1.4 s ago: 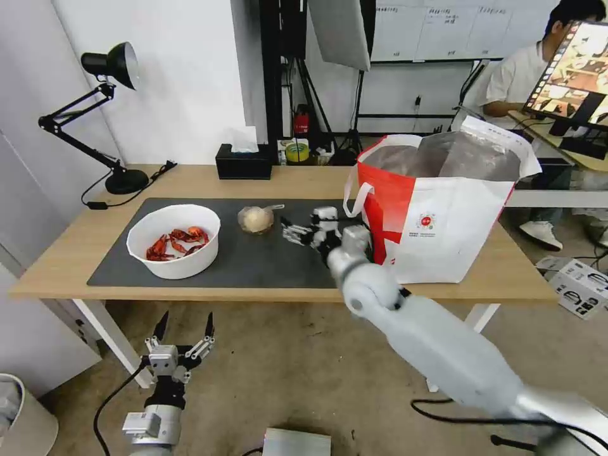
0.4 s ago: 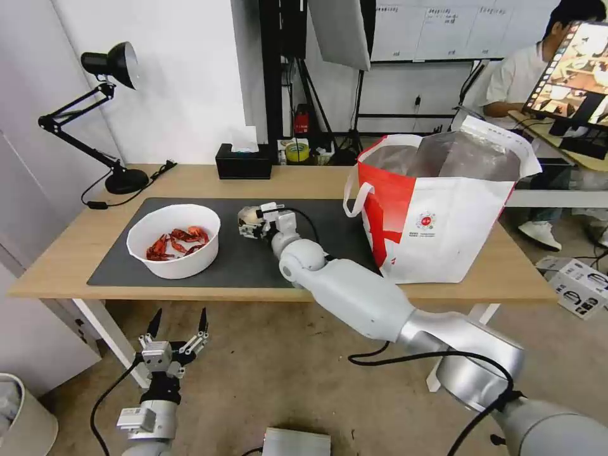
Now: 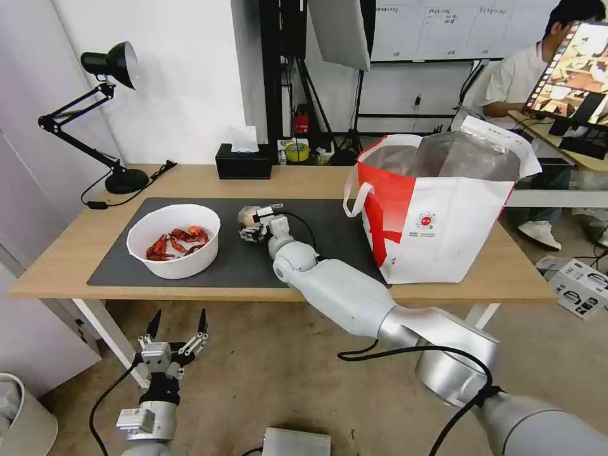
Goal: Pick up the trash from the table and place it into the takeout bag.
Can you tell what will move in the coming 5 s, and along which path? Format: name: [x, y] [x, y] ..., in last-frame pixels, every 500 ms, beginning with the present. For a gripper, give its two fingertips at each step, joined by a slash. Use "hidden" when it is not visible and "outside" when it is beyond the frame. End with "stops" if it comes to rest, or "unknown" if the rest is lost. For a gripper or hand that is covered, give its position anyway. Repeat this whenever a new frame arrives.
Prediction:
small clear plastic cup with leftover food: [251, 218] [255, 216] [260, 213] [264, 210] [268, 199] [295, 169] [357, 123] [422, 122] [429, 137] hidden hidden
robot's right gripper: [273, 215]/[242, 225] [269, 215]/[248, 223] [260, 220]/[256, 222] [269, 217]/[268, 217] [272, 210]/[271, 210] [292, 183]/[291, 183] [352, 125]/[351, 125] [430, 130]/[430, 129] [439, 147]/[425, 144] [459, 149]/[420, 140] [417, 109]/[370, 108]

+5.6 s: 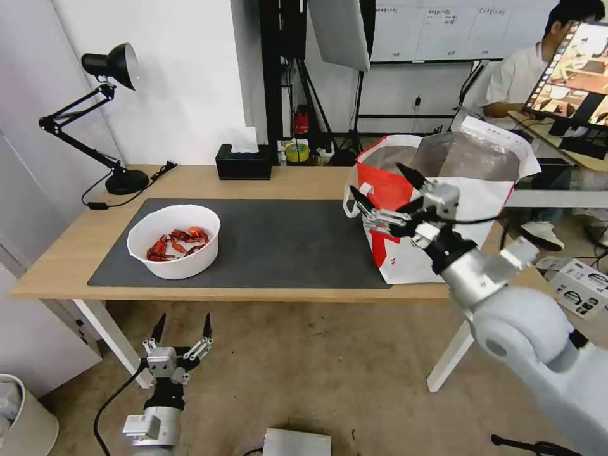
robot's left gripper: [164, 317]/[209, 316] [164, 315]/[209, 314] [164, 315]/[210, 314] [163, 316]/[209, 315] [162, 316]/[208, 314] [150, 299]/[197, 297] [113, 259]/[160, 250] [113, 243]/[153, 231] [98, 251]/[138, 238] [104, 256]/[143, 242] [118, 252]/[151, 240]
robot's right gripper: [393, 166]/[349, 188] [450, 207]/[398, 222] [447, 273]/[398, 279] [428, 303]/[383, 306] [430, 304]/[384, 308] [430, 300]/[385, 304] [429, 296]/[383, 301] [428, 294]/[383, 299] [422, 290]/[377, 295] [416, 287]/[372, 293] [416, 288]/[372, 294]

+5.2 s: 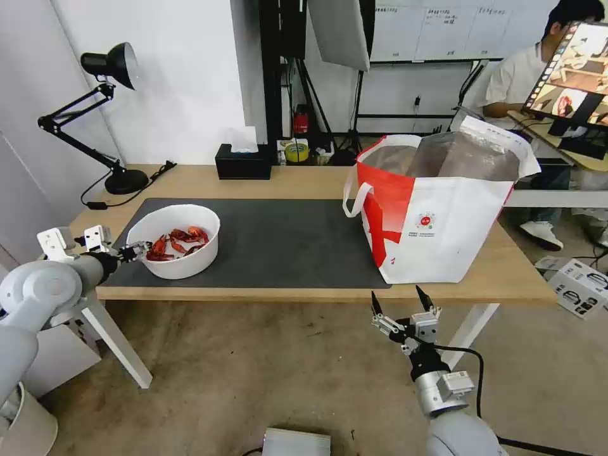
white bowl with crayfish shells: [174, 241] [179, 247] [185, 230] [192, 212] [227, 170] [280, 134] [358, 106] [392, 109] [424, 112] [448, 126] [455, 148]
robot's left gripper: [127, 251]/[151, 242] [139, 247]/[144, 245] [143, 240]/[143, 240] [151, 201]/[151, 201] [184, 161]/[184, 161] [238, 120]/[238, 120] [298, 94]/[298, 94] [338, 88]/[339, 88] [370, 94]/[371, 94] [397, 105]/[397, 105] [407, 126]/[408, 126]

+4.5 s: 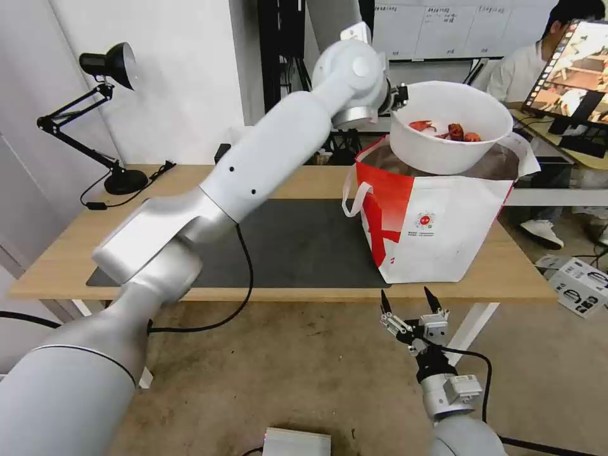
white bowl with crayfish shells: [448, 126] [455, 148] [459, 166] hidden hidden hidden hidden hidden hidden hidden hidden
robot's left gripper: [397, 105]/[397, 105] [407, 126]/[408, 126] [410, 144]/[410, 144] [400, 156]/[401, 156] [385, 151]/[402, 147] [367, 141]/[409, 133] [351, 115]/[397, 108] [328, 96]/[373, 96] [288, 110]/[329, 114] [249, 141]/[288, 147] [207, 174]/[247, 180]

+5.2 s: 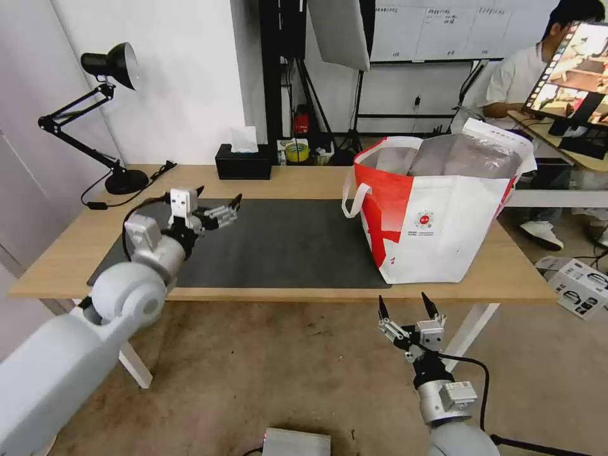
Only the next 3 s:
robot's left gripper: [201, 186]/[242, 193] [179, 213]/[221, 219] [155, 243]/[198, 247] [147, 265]/[192, 268] [138, 282]/[185, 285] [142, 295]/[188, 298] [144, 304]/[190, 306]
robot's right gripper: [422, 295]/[381, 299] [421, 297]/[380, 301] [425, 300]/[382, 304] [428, 302]/[385, 305] stops

